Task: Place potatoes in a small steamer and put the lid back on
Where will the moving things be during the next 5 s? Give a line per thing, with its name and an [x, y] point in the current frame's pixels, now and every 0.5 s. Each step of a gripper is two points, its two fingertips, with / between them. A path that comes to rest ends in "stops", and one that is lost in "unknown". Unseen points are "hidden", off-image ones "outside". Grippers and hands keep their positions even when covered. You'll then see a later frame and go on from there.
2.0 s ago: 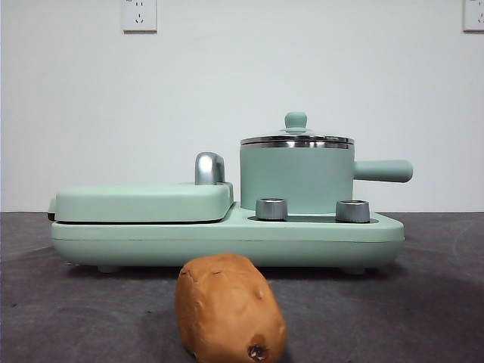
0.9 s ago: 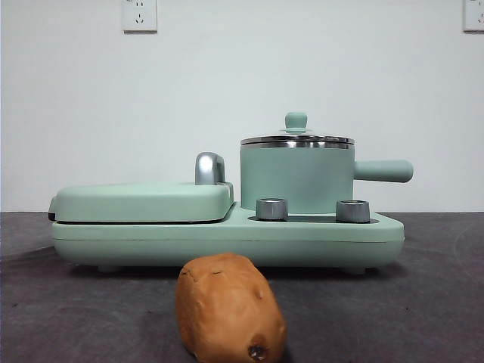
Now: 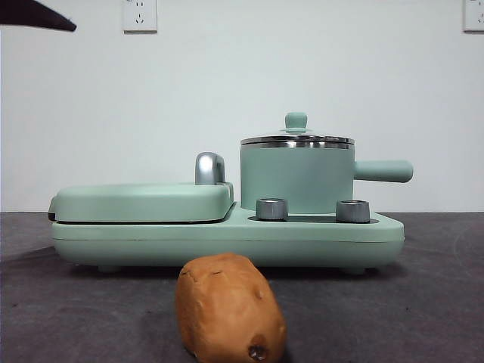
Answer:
glass lid with green knob: [297, 134] [297, 134] [297, 134] [297, 134] [297, 134] [297, 134] [285, 113] [258, 66] [201, 49] [156, 50] [138, 52]
left gripper: [76, 29]/[95, 0] [118, 55]/[146, 0] [214, 70]/[262, 5] [269, 97]/[326, 72] [276, 116]/[330, 104] [281, 120]/[320, 113] [272, 103]/[297, 101] [245, 48]/[271, 48] [188, 29]/[215, 30] [145, 30]/[171, 34] [127, 34]/[153, 37]
right gripper: outside outside outside outside outside outside outside outside outside [382, 0]/[431, 54] [270, 42]/[342, 98]

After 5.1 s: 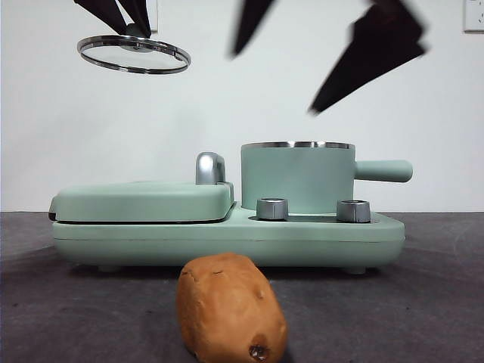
orange-brown potato: [230, 311] [230, 311] [230, 310] [233, 284] [227, 126] [272, 60] [298, 86] [297, 131] hidden hidden hidden
right gripper: [233, 56]/[312, 112] [170, 214]/[287, 228] [166, 320]/[286, 304] [196, 288]/[262, 266] [200, 127]/[253, 117] [252, 61]/[291, 54] [282, 87]/[316, 80] [283, 138]/[313, 132] [280, 157]/[313, 155] [272, 128]/[318, 131] [268, 53]/[315, 65]

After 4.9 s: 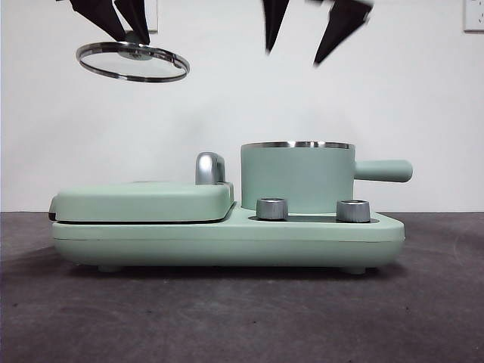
glass lid with green knob: [133, 60] [134, 63] [164, 59] [226, 69] [275, 95] [292, 114] [300, 130] stops
left gripper: [124, 41]/[149, 45] [125, 44]/[150, 48] [153, 39]/[179, 43] [215, 50]/[240, 51] [263, 80]/[288, 78] [281, 101]/[304, 98] [289, 119]/[312, 116] [286, 121]/[310, 119] [286, 124]/[309, 123] stops

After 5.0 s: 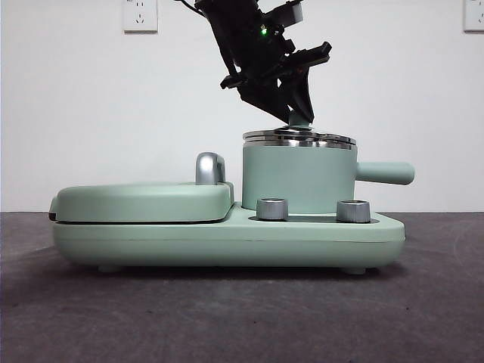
left gripper: [289, 124]/[312, 123] [290, 124]/[313, 122] [288, 125]/[311, 124] [274, 102]/[310, 96] outside outside outside outside outside outside outside

